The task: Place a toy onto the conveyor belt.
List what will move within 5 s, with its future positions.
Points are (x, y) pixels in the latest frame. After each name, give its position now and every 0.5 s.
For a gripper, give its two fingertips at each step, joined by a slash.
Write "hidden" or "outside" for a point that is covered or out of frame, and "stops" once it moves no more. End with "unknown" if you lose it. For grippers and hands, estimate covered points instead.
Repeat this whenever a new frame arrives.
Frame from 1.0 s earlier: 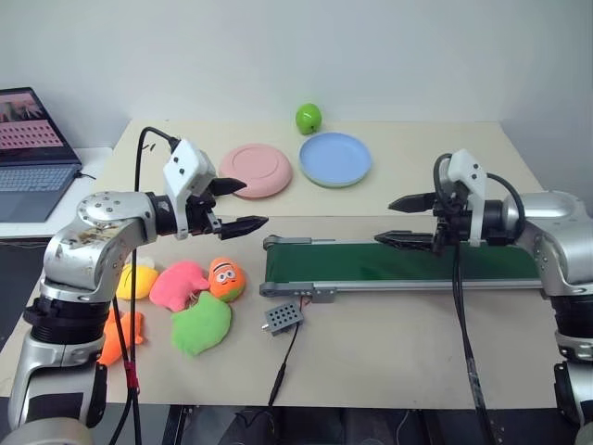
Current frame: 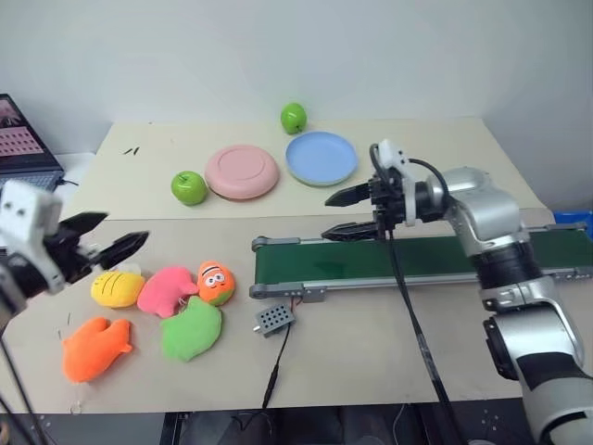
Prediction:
orange plush fish: (95, 349) (91, 352) (91, 352) (96, 348) (102, 343) (91, 326) (64, 257) (231, 166) (262, 228) (277, 257) (293, 265)
left gripper: (108, 214)/(149, 233) (31, 313)/(67, 295) (48, 362)/(59, 353) (61, 349)/(62, 379) (82, 339)/(86, 368) (82, 335)/(84, 344) (55, 269)/(58, 275) (221, 173)/(224, 179) (258, 221)/(256, 230) (275, 246)/(271, 261) (275, 226)/(275, 266)
right gripper: (324, 203)/(321, 235) (314, 210)/(316, 242) (303, 220)/(312, 255) (309, 222)/(318, 258) (317, 222)/(327, 258) (321, 221)/(330, 257) (323, 220)/(331, 256) (336, 215)/(341, 251) (352, 206)/(349, 240) (359, 203)/(353, 238) (366, 203)/(359, 238)

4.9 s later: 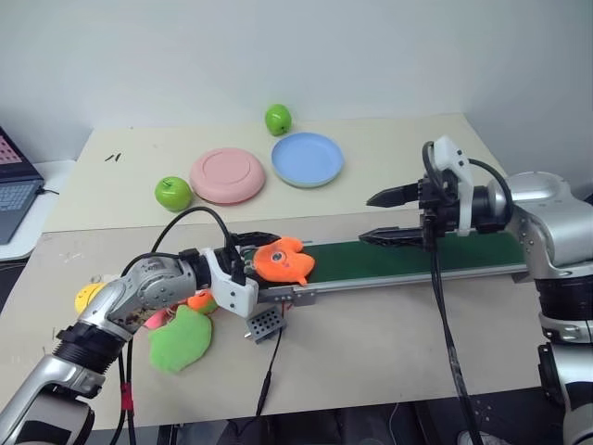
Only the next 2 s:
orange plush fish: (283, 261) (322, 274) (378, 270) (434, 266) (488, 258)
left gripper: (281, 237)/(274, 274) (258, 197)/(275, 241) (247, 189)/(267, 224) (251, 180)/(271, 214) (270, 161)/(291, 199)
right gripper: (366, 202)/(358, 237) (368, 204)/(361, 238) (380, 207)/(374, 242) (388, 203)/(385, 238) (391, 185)/(385, 221)

